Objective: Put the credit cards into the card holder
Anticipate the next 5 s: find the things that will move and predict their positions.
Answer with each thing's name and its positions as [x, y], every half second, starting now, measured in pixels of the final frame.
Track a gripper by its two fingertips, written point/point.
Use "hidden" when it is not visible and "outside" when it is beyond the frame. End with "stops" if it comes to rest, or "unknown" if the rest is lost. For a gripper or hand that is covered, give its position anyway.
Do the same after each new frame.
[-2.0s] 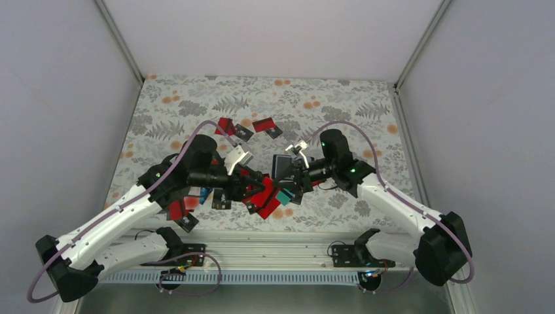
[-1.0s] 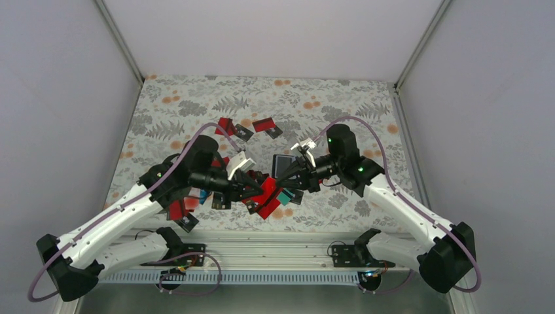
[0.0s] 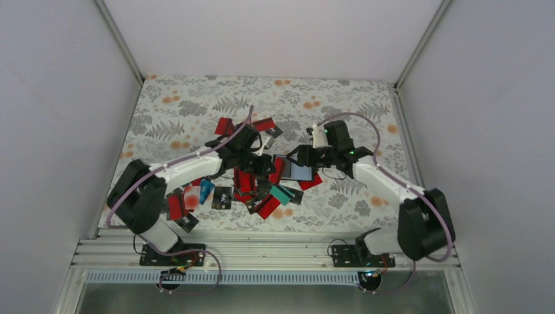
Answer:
red credit card: [277, 170] [281, 168] [285, 165] [287, 164] [287, 165] [287, 166] [287, 167] [286, 167] [286, 167] [289, 165] [290, 164]
robot's left gripper: [274, 170]/[275, 170] [282, 165]/[282, 165] [283, 166]/[283, 166] [285, 164]/[285, 164] [286, 166]/[286, 166] [286, 166]/[286, 166] [285, 166]/[285, 166] [285, 167]/[285, 167] [284, 167]/[284, 167] [287, 165]/[287, 165] [288, 164]/[288, 164]
robot's right gripper: [288, 156]/[298, 158] [290, 164]/[300, 167] [297, 162]/[307, 165] [303, 166]/[310, 169] [307, 169]/[310, 170] stops

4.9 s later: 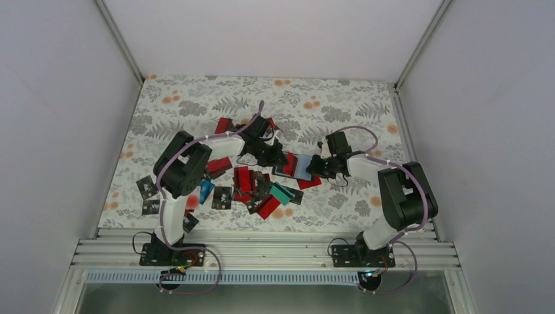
red credit card: [290, 164] [290, 163] [290, 163] [292, 162] [293, 161] [294, 162] [295, 162] [298, 164] [302, 165] [303, 168] [300, 172]
robot's left gripper: [288, 164]/[288, 164] [289, 162]/[289, 162] [288, 162]/[288, 162] [290, 162]/[290, 162] [293, 162]/[293, 162] [293, 164]/[293, 163] [295, 164]/[295, 164] [299, 165]/[299, 165] [302, 167]/[302, 166] [301, 169]/[303, 168] [296, 176]/[299, 175]

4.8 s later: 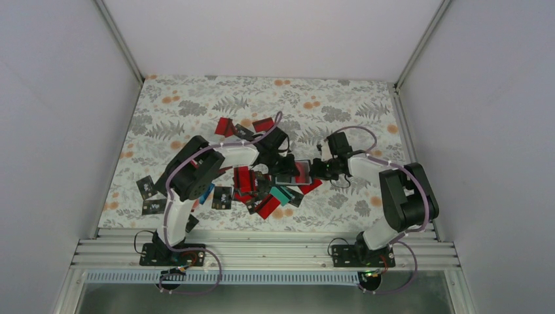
robot's left gripper: [297, 175]/[299, 175] [294, 175]/[305, 174] [284, 174]/[302, 175] [286, 170]/[291, 171] [289, 173]/[289, 173] [289, 174]/[290, 174] [290, 175]/[290, 175] [289, 174]/[290, 174] [274, 162]/[274, 162] [233, 182]/[244, 182] [229, 179]/[248, 180]
robot's right gripper: [309, 174]/[310, 174] [306, 169]/[309, 169] [300, 165]/[306, 167] [299, 173]/[306, 175] [300, 174]/[307, 176] [299, 174]/[306, 176] [300, 174]/[305, 176] [297, 172]/[302, 173] [289, 169]/[294, 171] [259, 173]/[267, 174] [273, 166]/[282, 166]

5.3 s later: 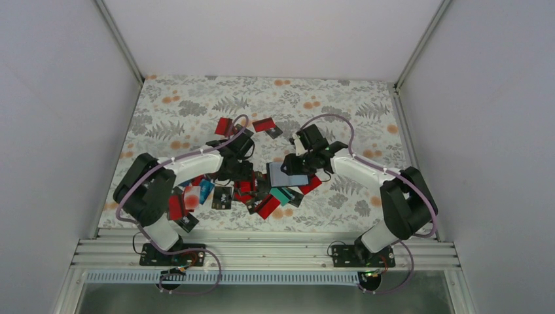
robot's left gripper: [230, 176]/[249, 176] [233, 173]/[251, 174] [236, 170]/[250, 171] [237, 173]/[250, 173] [232, 176]/[250, 176] [237, 169]/[258, 173] [237, 170]/[252, 172] [239, 170]/[252, 171] [242, 175]/[252, 176] [234, 181]/[240, 181] [243, 173]/[246, 174]
robot's right gripper: [282, 168]/[291, 168] [287, 171]/[297, 171] [290, 170]/[299, 170] [289, 170]/[297, 170] [287, 170]/[295, 170] [286, 169]/[294, 169] [287, 171]/[295, 171] [287, 171]/[295, 171] [282, 173]/[290, 173] [260, 172]/[267, 172] [257, 175]/[265, 174]

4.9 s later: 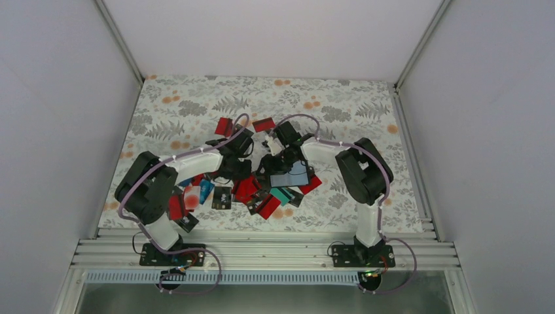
robot's left gripper: [242, 175]/[245, 175] [250, 172]/[252, 172] [253, 171]/[254, 171] [253, 171]/[254, 171] [250, 175]/[251, 175] [255, 176]/[256, 176] [256, 175]/[257, 175] [256, 175]/[257, 175] [257, 174]/[257, 175] [255, 175]/[256, 175] [244, 166]/[252, 167]
robot's right gripper: [257, 174]/[265, 174] [259, 176]/[267, 175] [268, 187]/[276, 190] [265, 192]/[272, 197] [267, 188]/[273, 193] [267, 189]/[274, 194] [266, 189]/[272, 194] [270, 185]/[274, 189] [271, 187]/[273, 188] [271, 186]/[271, 187] [278, 182]/[278, 182]

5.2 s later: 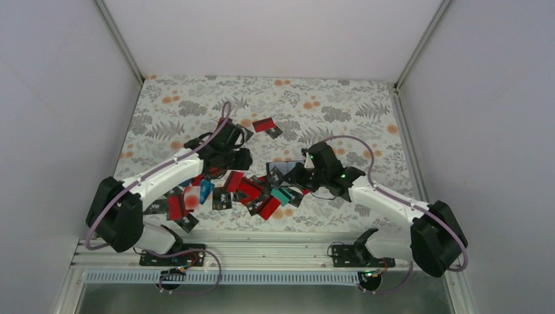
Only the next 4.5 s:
black credit card: [275, 177] [281, 156] [286, 135] [291, 119] [291, 118] [290, 119] [284, 136] [283, 158] [283, 171] [284, 173]
robot's left gripper: [240, 161]/[251, 161] [253, 140]/[263, 138] [276, 128]/[282, 127] [280, 122]/[284, 121] [280, 121]/[283, 120] [285, 118]/[285, 118] [279, 132]/[279, 132] [280, 159]/[280, 159] [281, 168]/[281, 168] [282, 172]/[282, 172]
robot's right gripper: [284, 178]/[284, 178] [297, 146]/[297, 146] [303, 129]/[304, 130] [304, 127]/[304, 127] [304, 126]/[304, 126] [303, 127]/[303, 127] [304, 132]/[311, 138] [296, 163]/[306, 167] [295, 168]/[304, 171] [298, 168]/[307, 171]

